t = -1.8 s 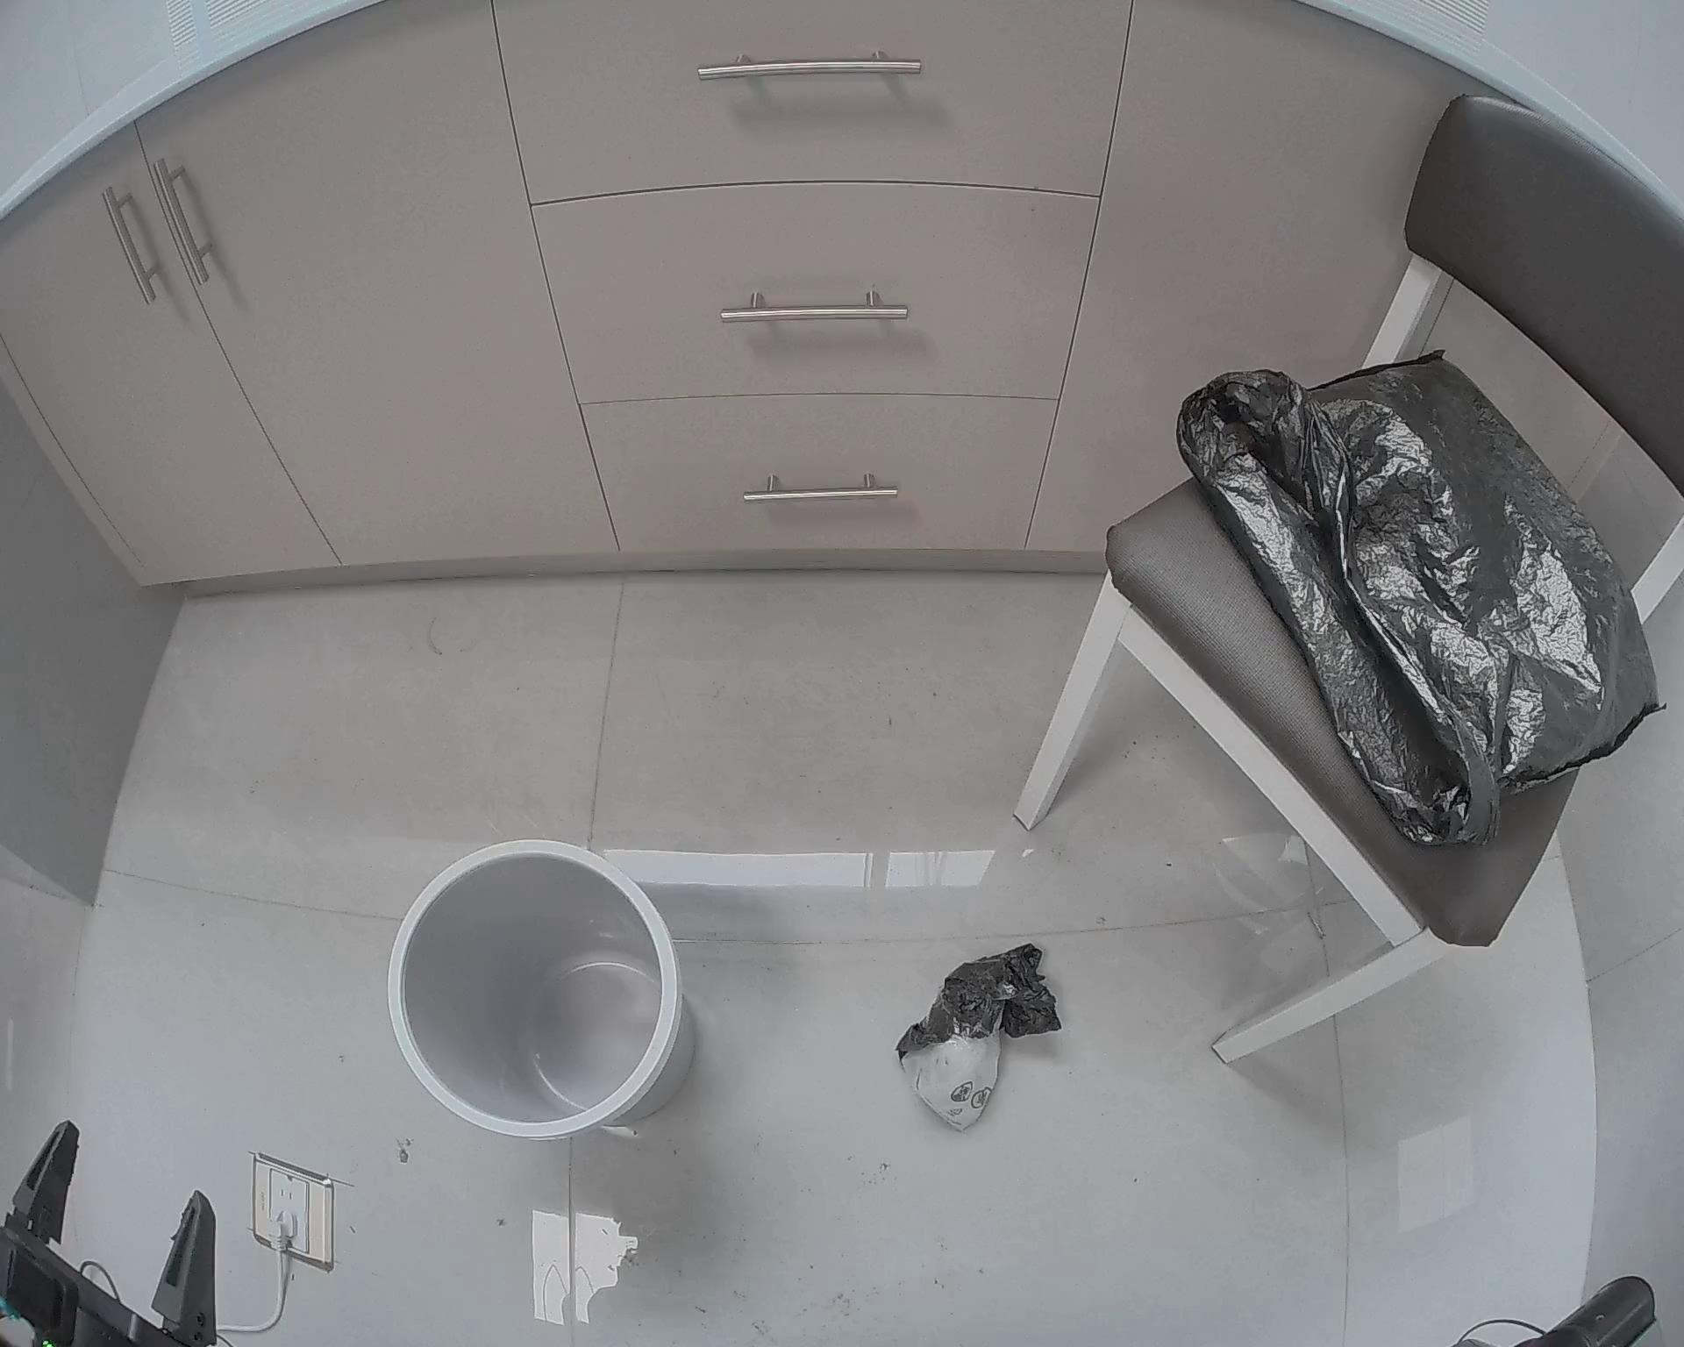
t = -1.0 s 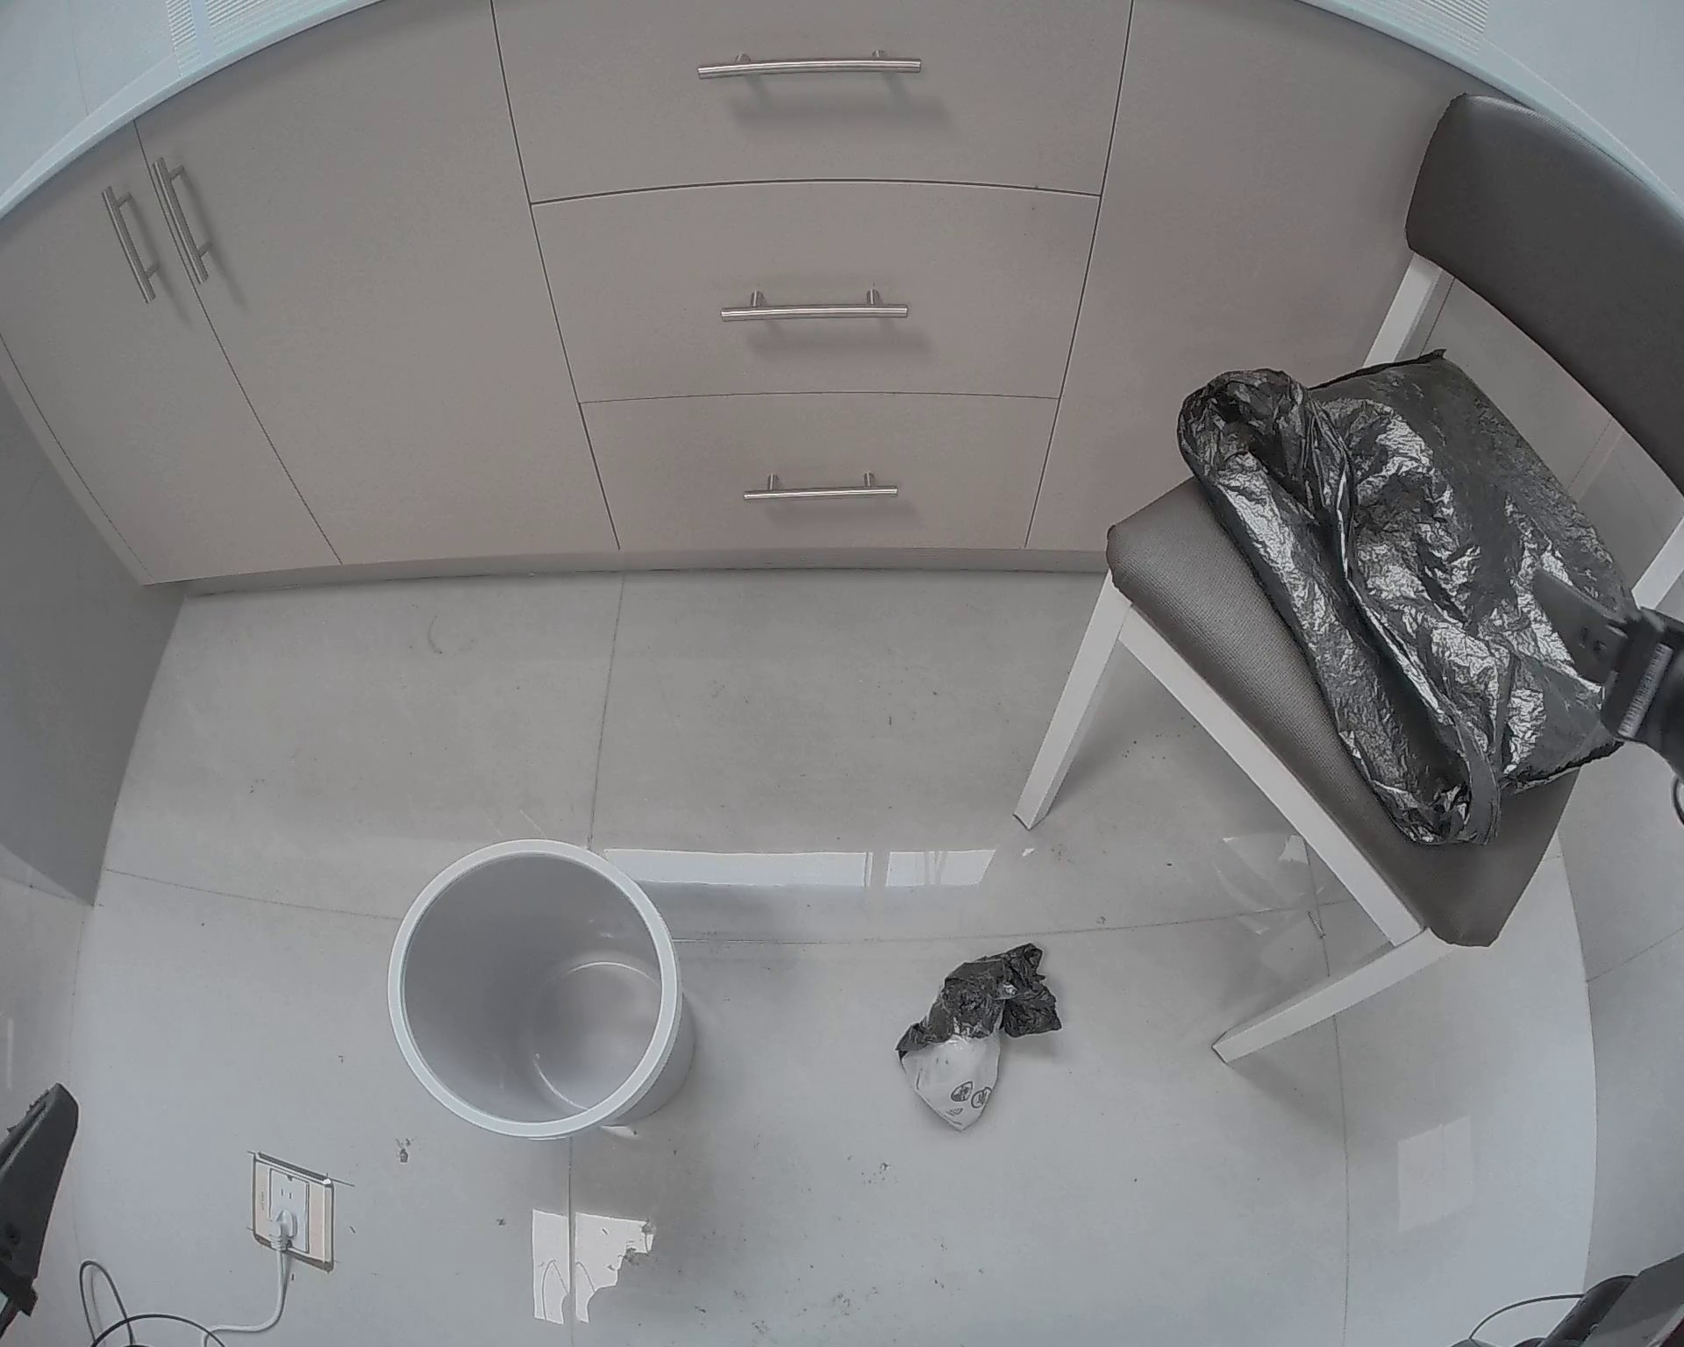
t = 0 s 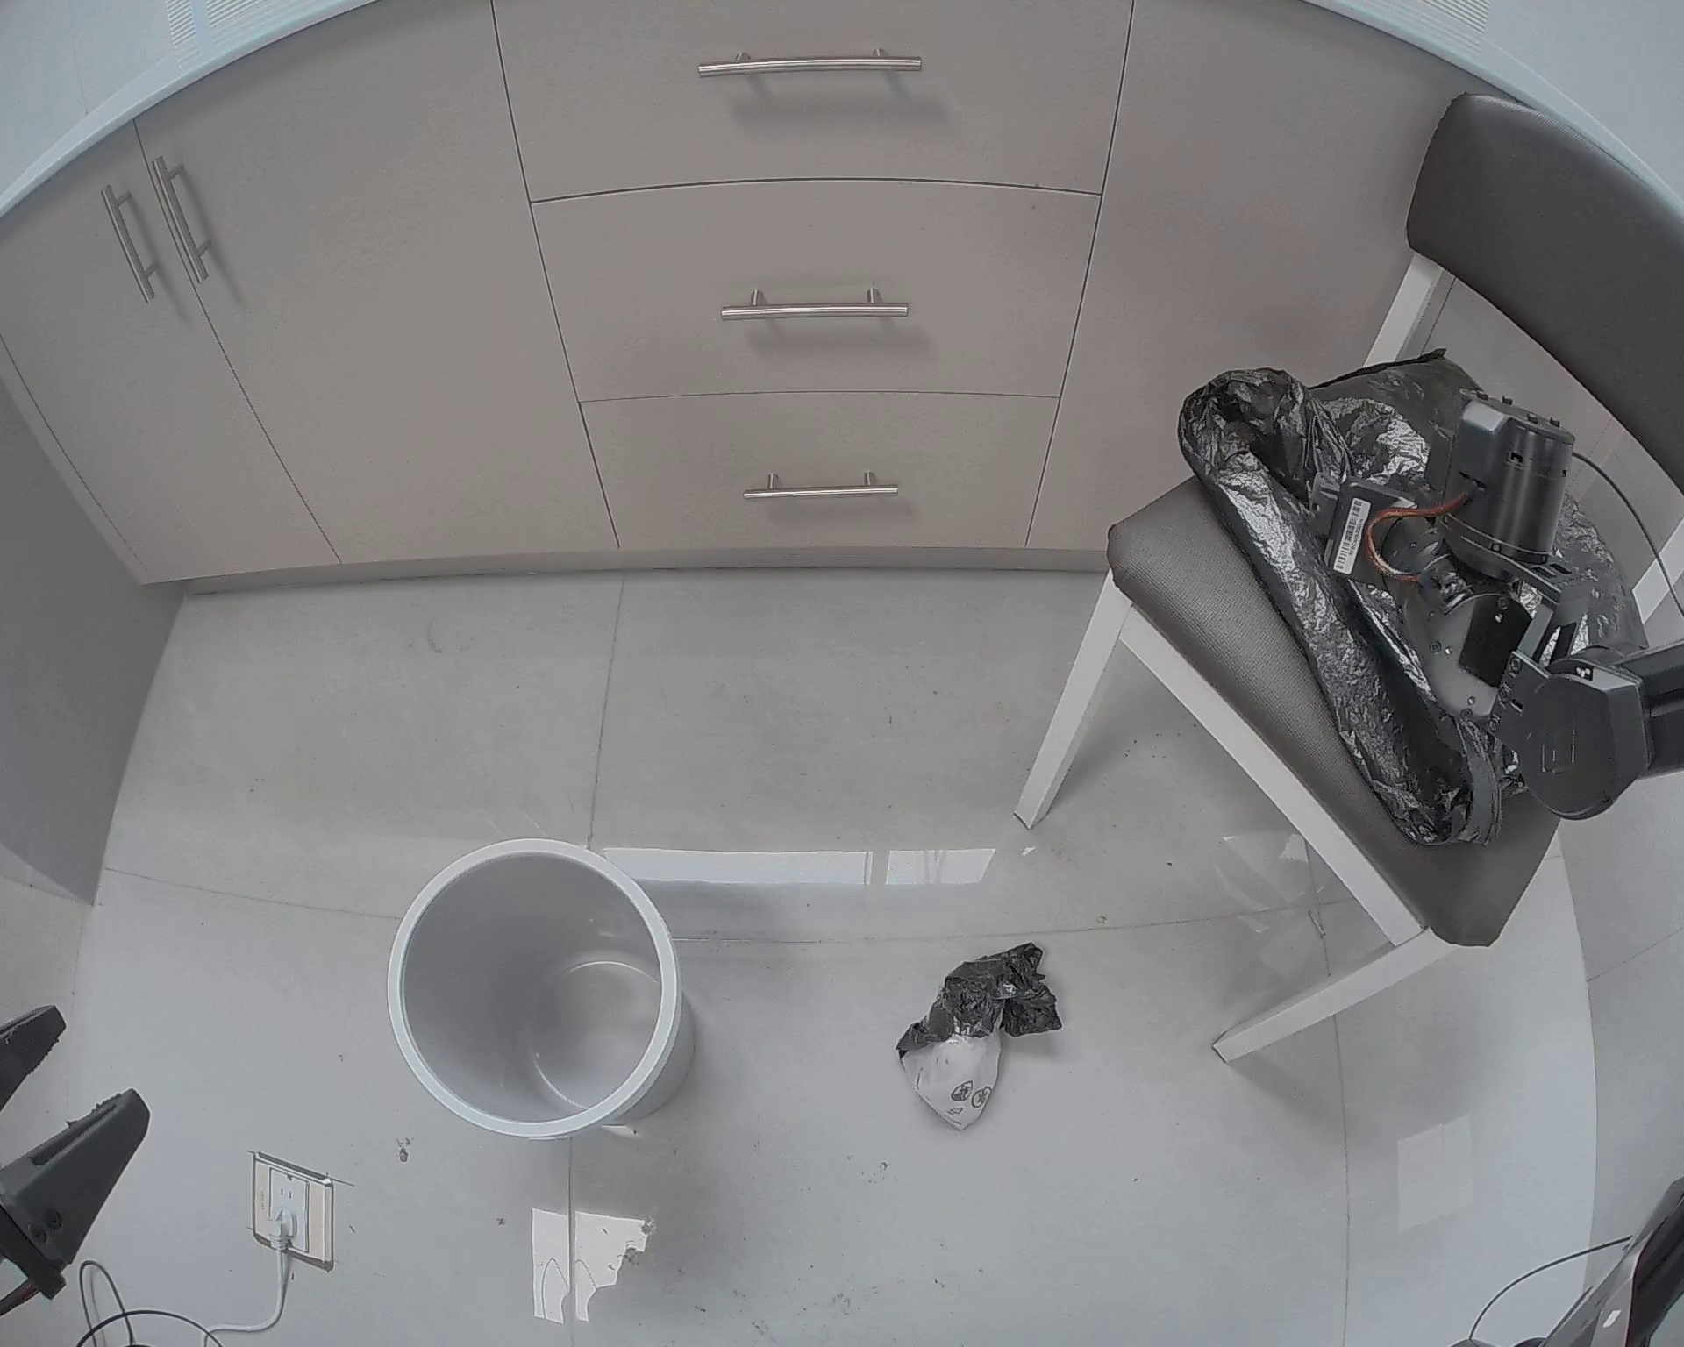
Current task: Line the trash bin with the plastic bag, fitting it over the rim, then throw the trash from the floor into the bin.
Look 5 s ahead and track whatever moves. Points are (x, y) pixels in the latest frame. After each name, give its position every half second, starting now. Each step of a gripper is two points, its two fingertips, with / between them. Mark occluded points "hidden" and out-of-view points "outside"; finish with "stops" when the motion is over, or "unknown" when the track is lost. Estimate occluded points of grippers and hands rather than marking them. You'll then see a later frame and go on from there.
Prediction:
black plastic bag: (1421, 584) (1421, 584) (1421, 584) (1423, 584) (1429, 584) (1424, 576) (1415, 568) (1391, 581) (1319, 608) (1258, 642) (1189, 672)
robot's left gripper: (62, 1019)/(139, 1101) (65, 1023)/(142, 1105) (69, 1025)/(147, 1107) (70, 1027)/(148, 1110) (69, 1030)/(147, 1115) (63, 1039)/(140, 1129) (82, 1063)/(175, 1178) (118, 1095)/(210, 1227) (146, 1062)/(224, 1174) (206, 1001)/(285, 1097) (253, 1018)/(326, 1099)
robot's right gripper: (1332, 472)/(1460, 516) (1330, 492)/(1454, 535) (1337, 508)/(1456, 550) (1370, 526)/(1417, 542) (1398, 536)/(1404, 538) (1335, 548)/(1339, 551) (1308, 537)/(1311, 542) (1290, 509)/(1290, 514) (1255, 469)/(1255, 475) (1204, 397)/(1203, 404) (1160, 360)/(1158, 368)

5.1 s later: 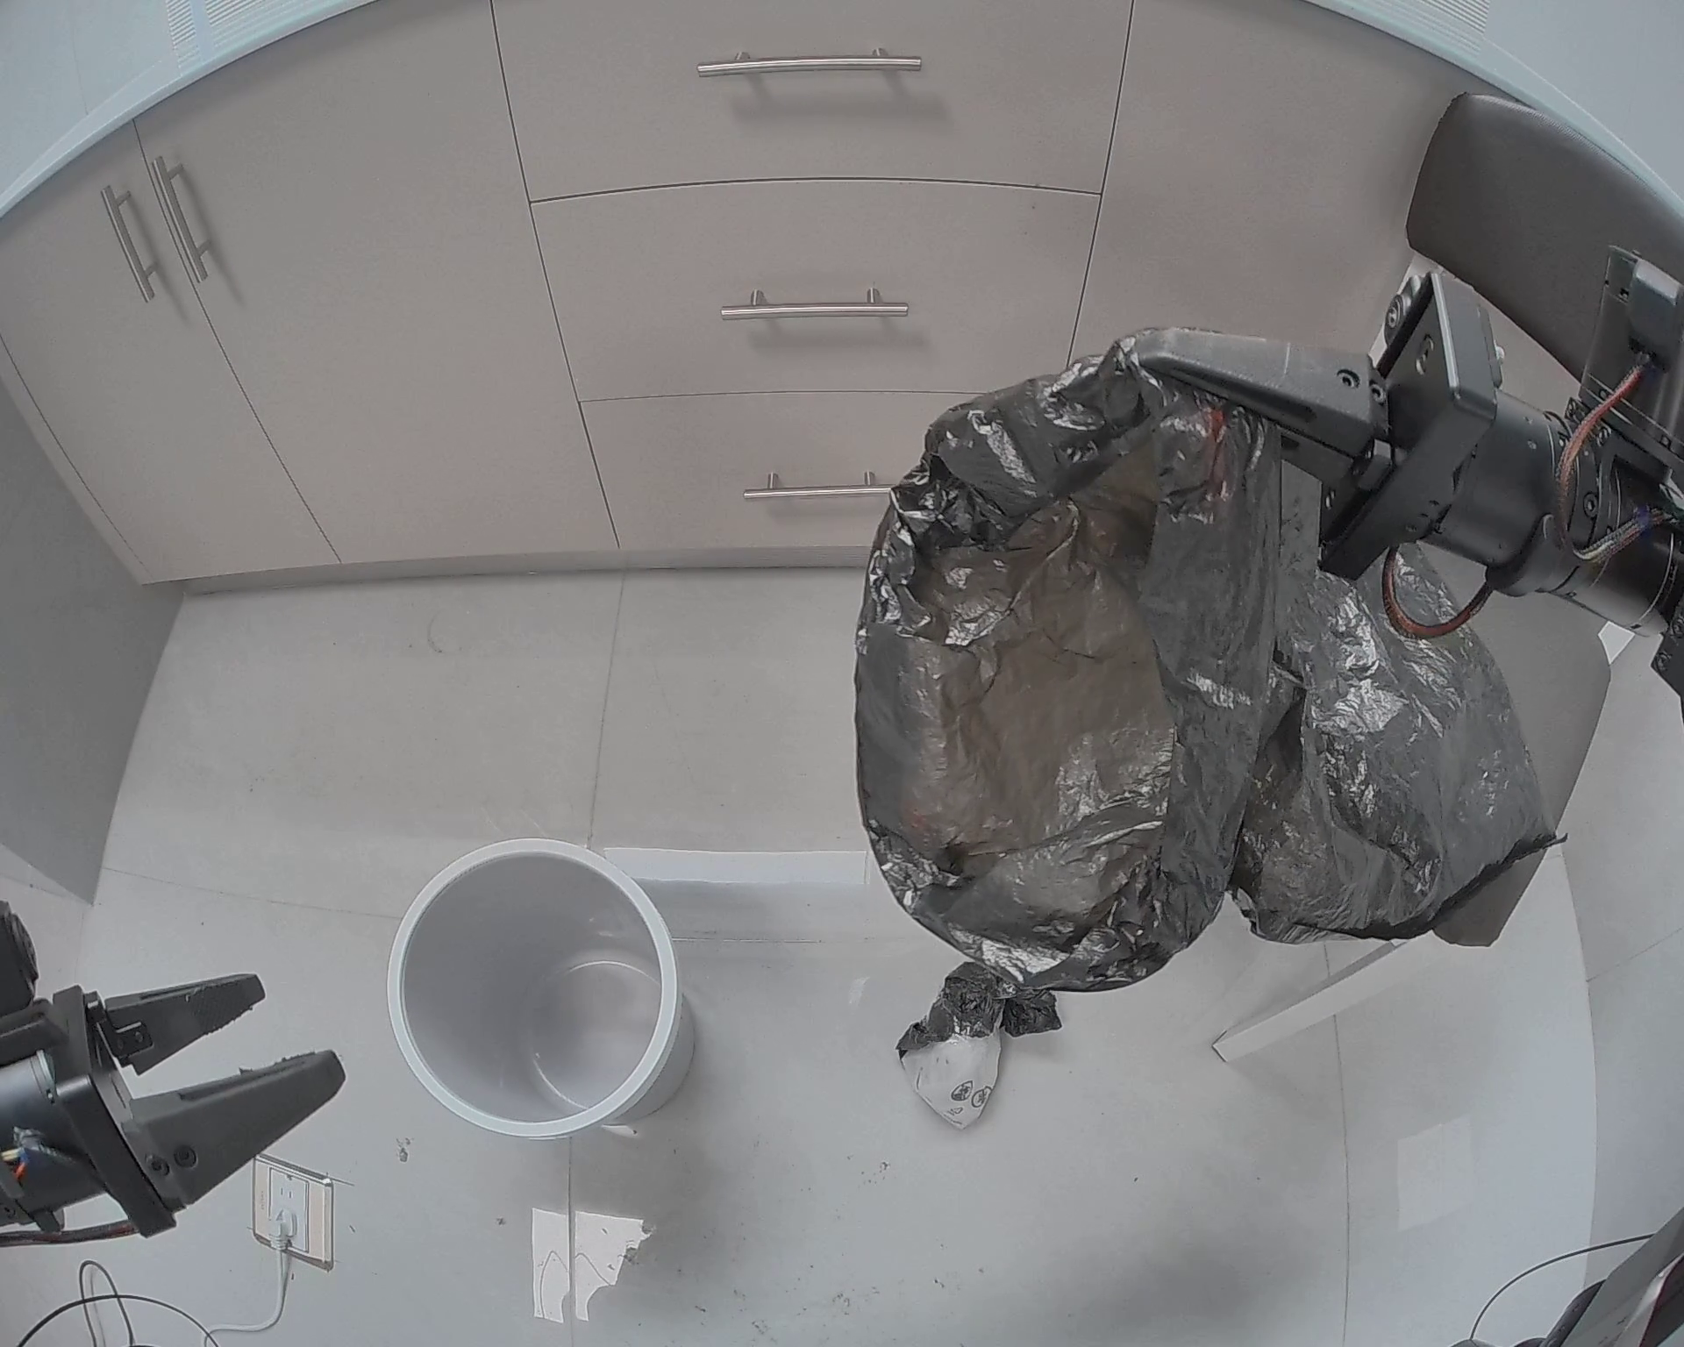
black plastic bag: (1171, 676) (1156, 665) (1193, 652) (1186, 660) (1221, 675) (1260, 688) (1249, 687) (1200, 679) (1181, 685) (1147, 700) (971, 684)
robot's left gripper: (256, 988)/(327, 1064) (398, 880)/(468, 898) (559, 826)/(633, 786) (721, 802)/(810, 764) (832, 757)/(924, 700) (858, 785)/(952, 733) (926, 867)/(1034, 833) (936, 886)/(1039, 860) (970, 868)/(975, 866) (937, 801)/(941, 799) (727, 643)/(731, 640)
robot's right gripper: (1150, 332)/(1148, 341) (1182, 237)/(1178, 248) (1219, 230)/(1214, 242) (1222, 225)/(1217, 237) (1290, 242)/(1284, 254) (1274, 248)/(1268, 260) (1278, 234)/(1272, 247) (1280, 228)/(1274, 240) (1277, 241)/(1271, 254) (1251, 309)/(1246, 318) (1130, 412)/(1134, 416)

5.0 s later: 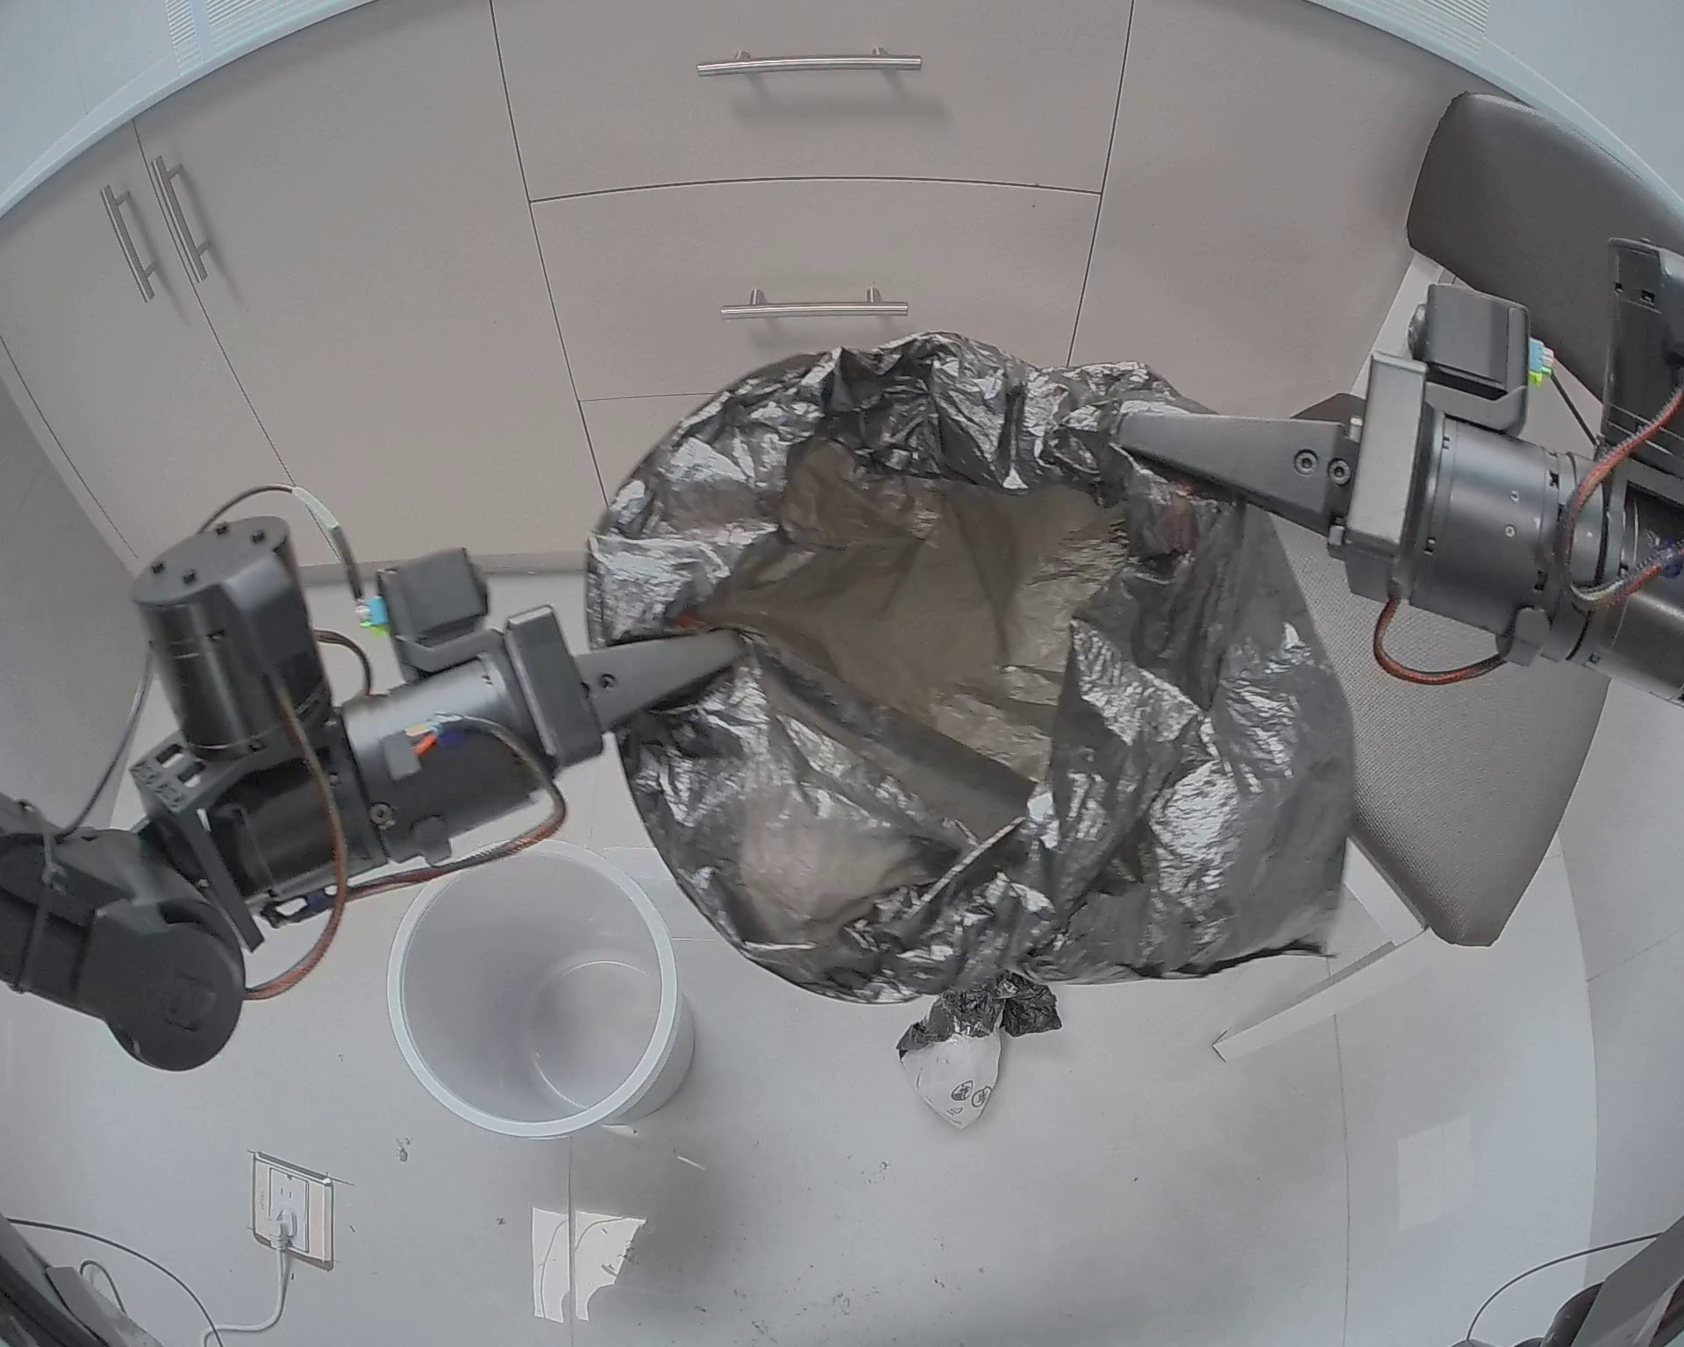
black plastic bag: (971, 684) (710, 609) (525, 651) (408, 701) (361, 746) (362, 780) (406, 802) (440, 833) (475, 865) (487, 906) (499, 945)
robot's left gripper: (727, 643)/(731, 640) (442, 560)/(444, 556) (324, 605)/(327, 602) (216, 662)/(218, 660) (163, 667)/(165, 665) (223, 738)/(226, 736) (291, 706)/(294, 704) (346, 794)/(349, 792) (378, 831)/(382, 830) (401, 881)/(404, 880) (416, 924)/(420, 923)
robot's right gripper: (1130, 412)/(1134, 416) (953, 386)/(960, 389) (718, 485)/(728, 487) (516, 586)/(528, 587) (470, 597)/(482, 597) (466, 705)/(477, 704) (519, 712)/(528, 711) (552, 735)/(560, 735) (552, 812)/(560, 811) (549, 874)/(557, 872) (569, 905)/(577, 904)

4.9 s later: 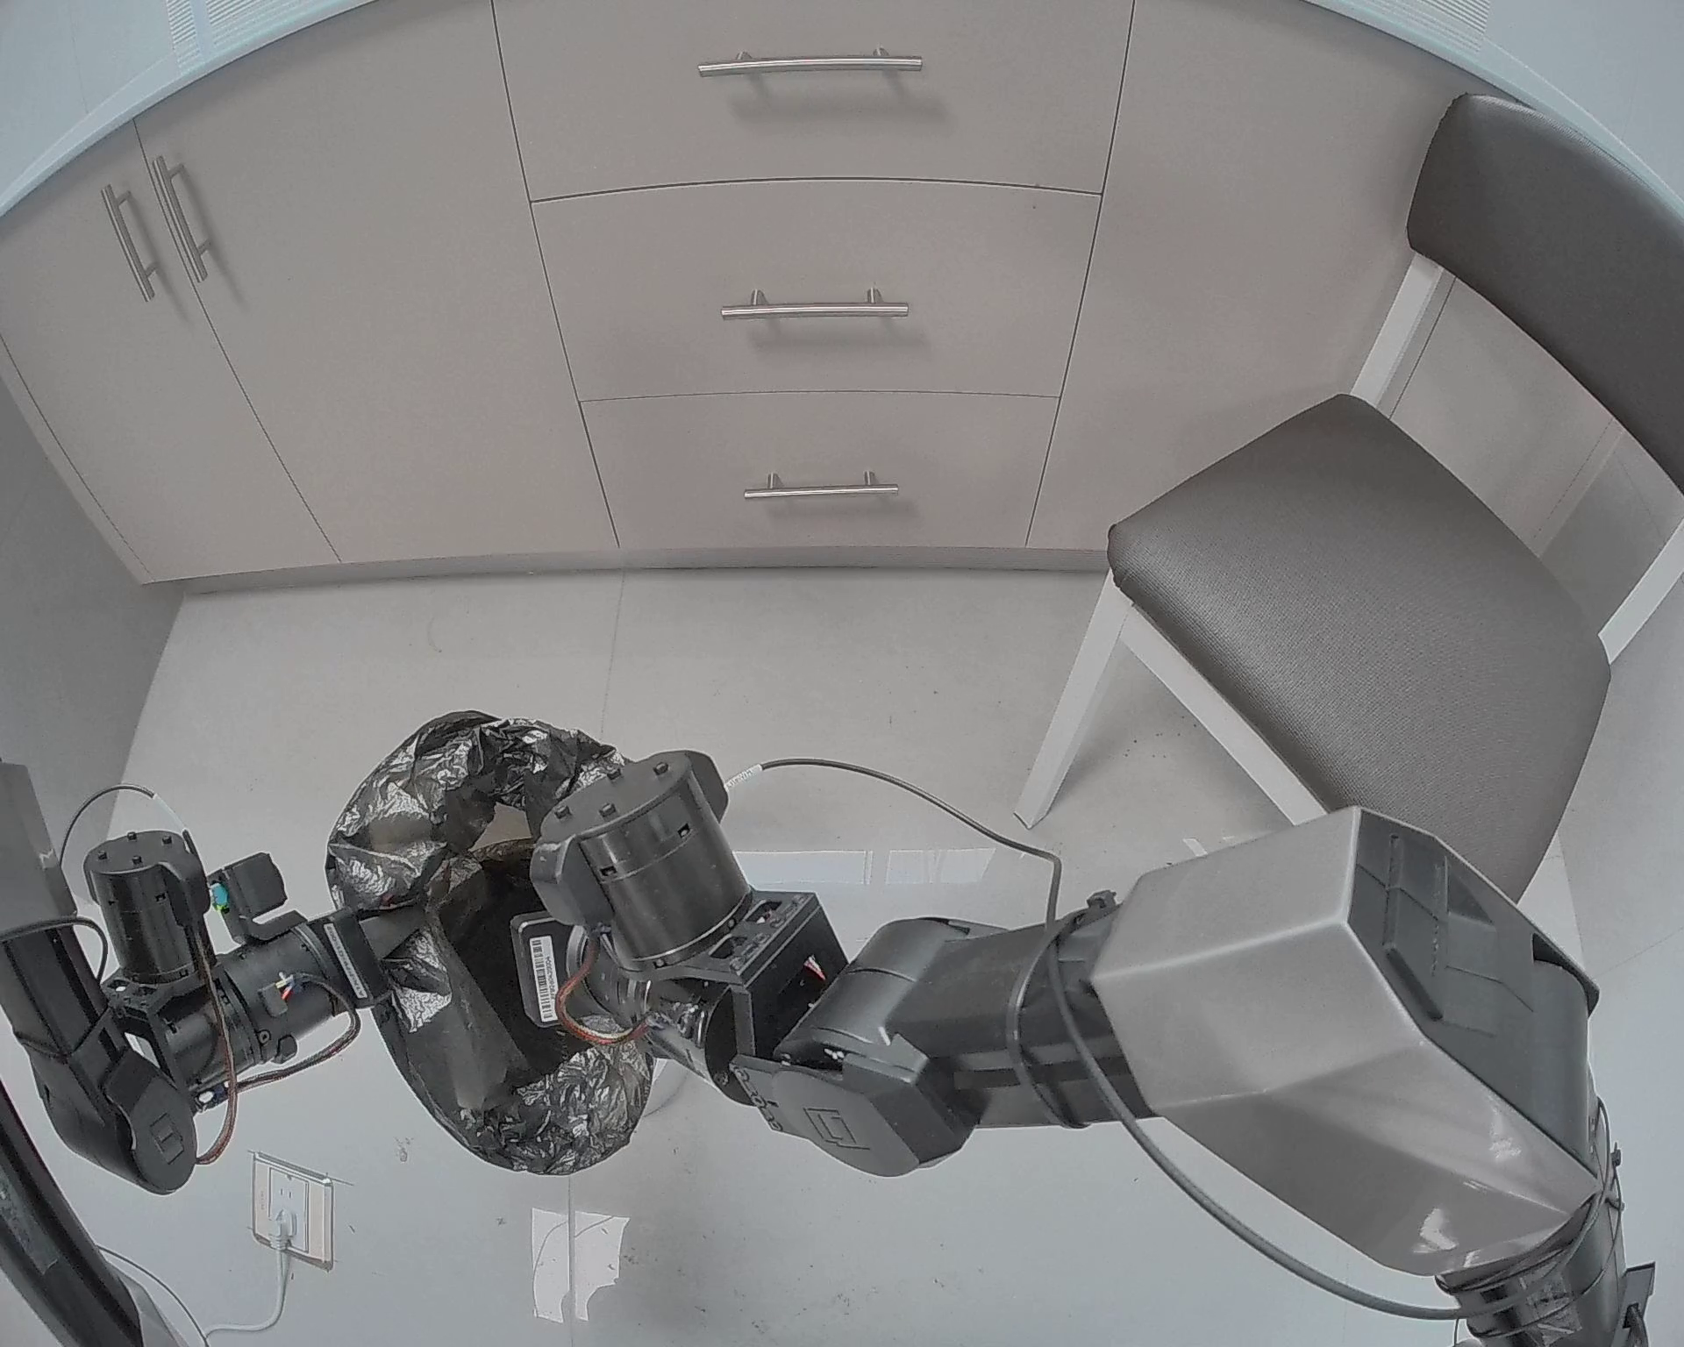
black plastic bag: (495, 939) (518, 968) (510, 979) (510, 982) (512, 982) stops
robot's left gripper: (415, 914)/(419, 913) (428, 972)/(431, 971) (367, 992)/(372, 992) (339, 1022)/(343, 1023) (323, 1039)/(328, 1039) (325, 1045)/(329, 1045) (326, 1038)/(330, 1038) (323, 1021)/(326, 1020) (323, 1017)/(327, 1017) (324, 1011)/(328, 1011) (334, 1008)/(338, 1008)
robot's right gripper: (559, 901)/(566, 900) (574, 944)/(581, 943) (575, 968)/(583, 967) (598, 979)/(605, 977) (643, 967)/(650, 966) (652, 1003)/(658, 1001) (647, 1012)/(654, 1011) (652, 986)/(661, 984) (578, 997)/(716, 951) (553, 1009)/(667, 913) (517, 981)/(606, 862)

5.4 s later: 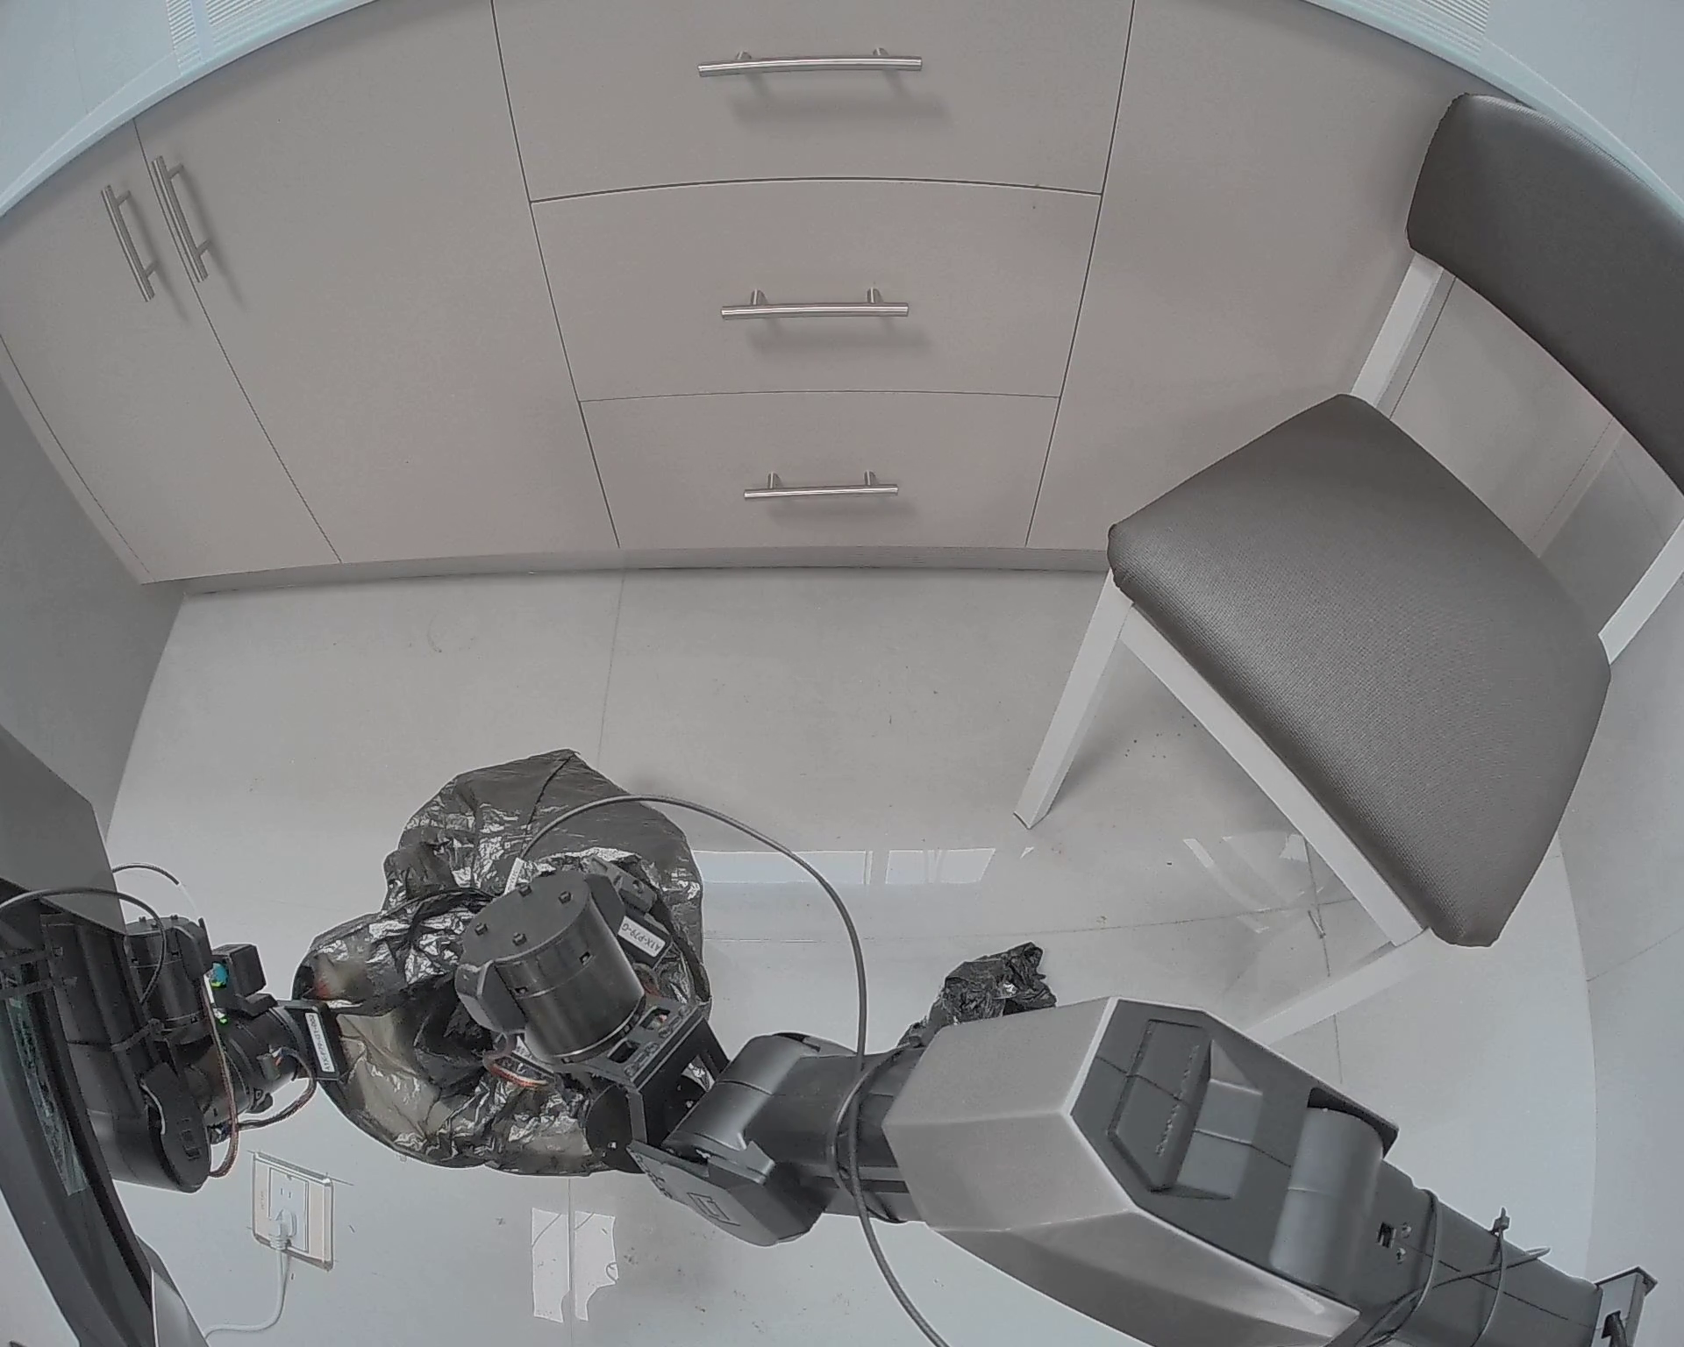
robot's left gripper: (333, 1005)/(336, 1005) (332, 1003)/(336, 1003) (333, 1003)/(336, 1003) (333, 1005)/(337, 1005) (333, 1005)/(337, 1005) (336, 1005)/(341, 1005) (340, 1005)/(344, 1006) (340, 1006)/(344, 1006) (335, 942)/(339, 942) (344, 951)/(348, 951) (337, 931)/(341, 932)
robot's right gripper: (504, 971)/(588, 855) (563, 1015)/(632, 906) (608, 1042)/(668, 937) (611, 1043)/(671, 939) (661, 1090)/(706, 980) (632, 1068)/(685, 955) (598, 1011)/(664, 891) (712, 955)/(783, 847) (707, 944)/(783, 838) (673, 935)/(753, 827) (667, 903)/(754, 793)

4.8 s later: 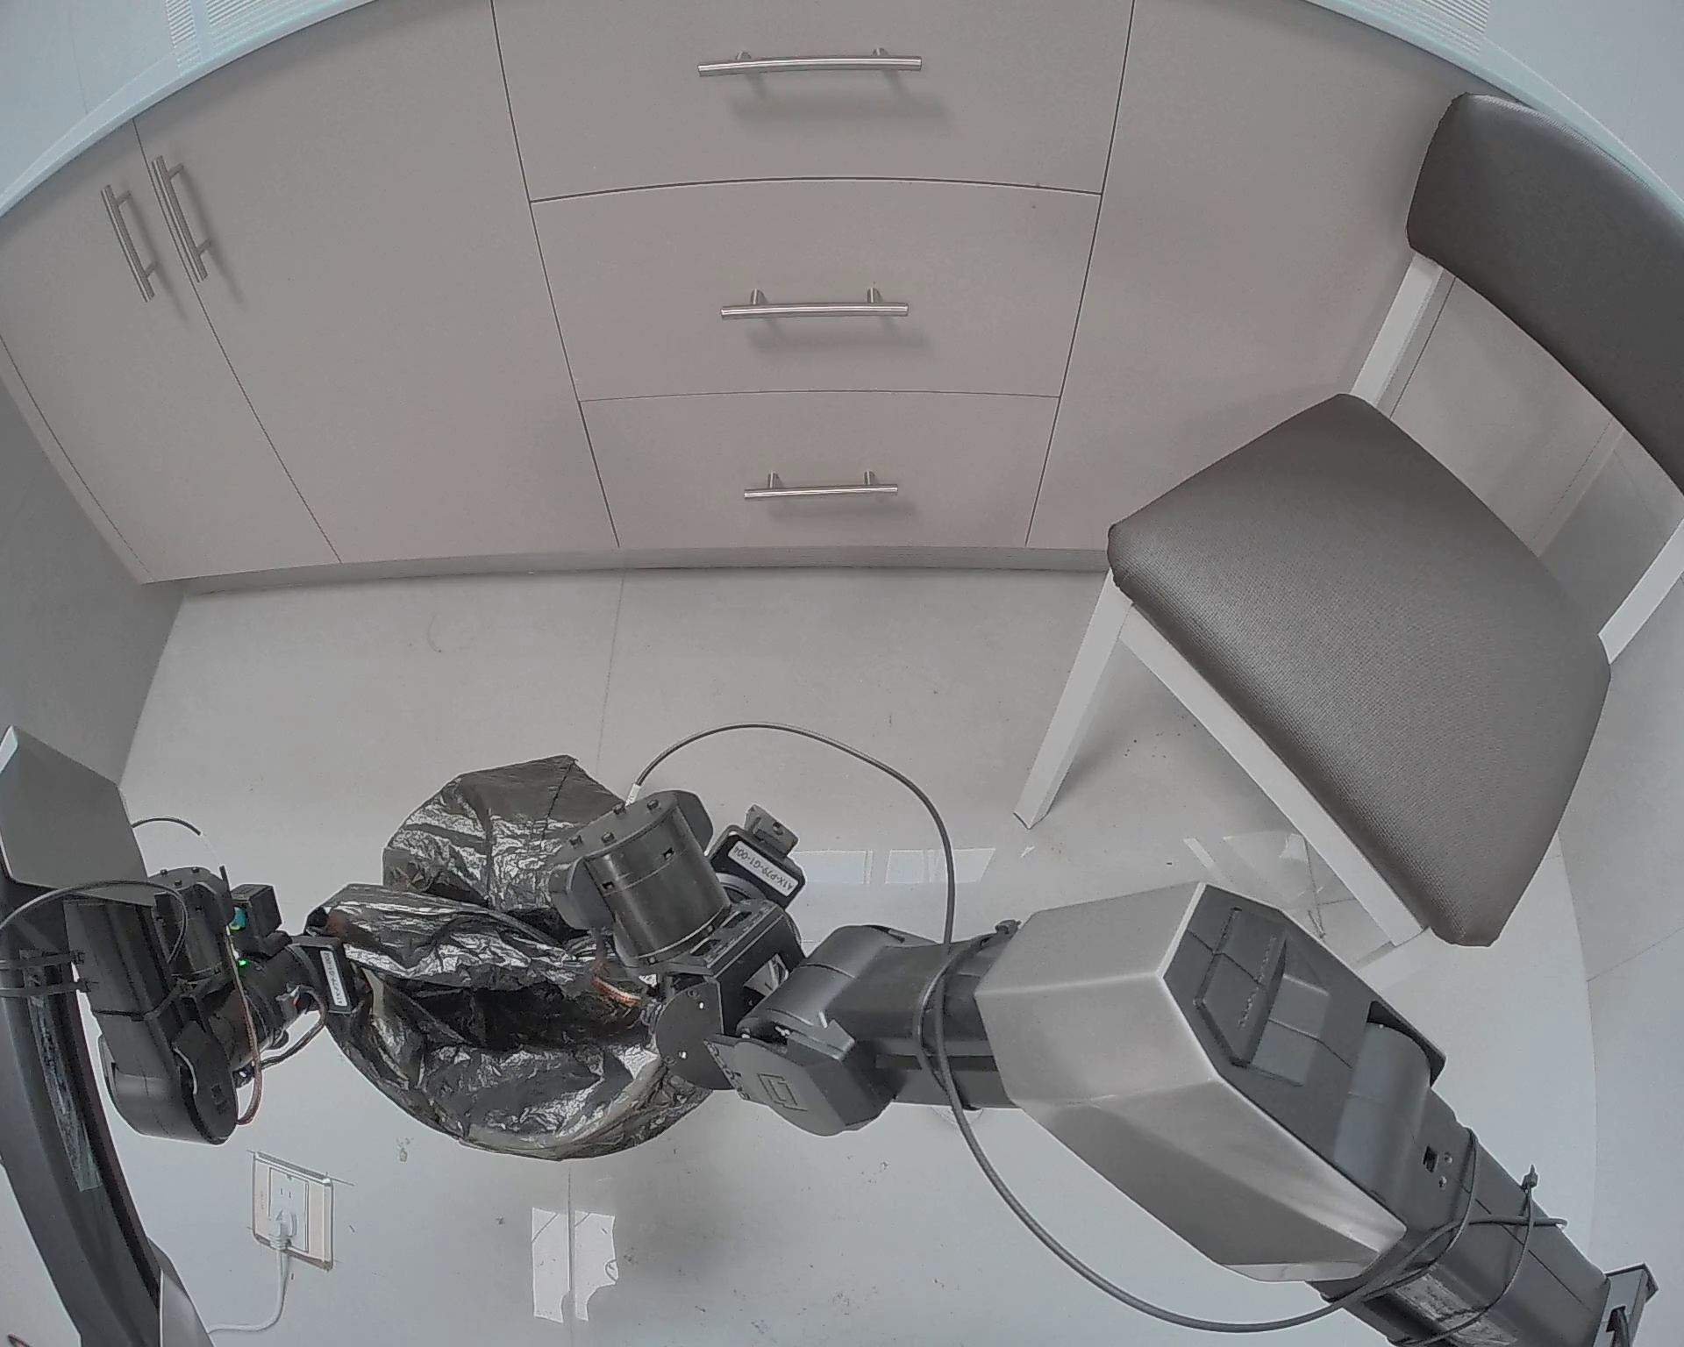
robot's left gripper: (337, 931)/(341, 932) (302, 934)/(368, 939) (291, 945)/(385, 964) (285, 978)/(380, 1008) (258, 818)/(345, 817) (327, 751)/(388, 725) (375, 753)/(446, 791) (439, 761)/(519, 837) (445, 790)/(524, 889) (416, 838)/(495, 943) (422, 874)/(500, 978)
robot's right gripper: (665, 915)/(750, 806) (668, 900)/(755, 790) (671, 898)/(758, 788) (684, 889)/(772, 780) (686, 889)/(774, 780) (690, 899)/(776, 789) (709, 887)/(795, 780) (762, 825)/(857, 723) (773, 780)/(876, 677) stops

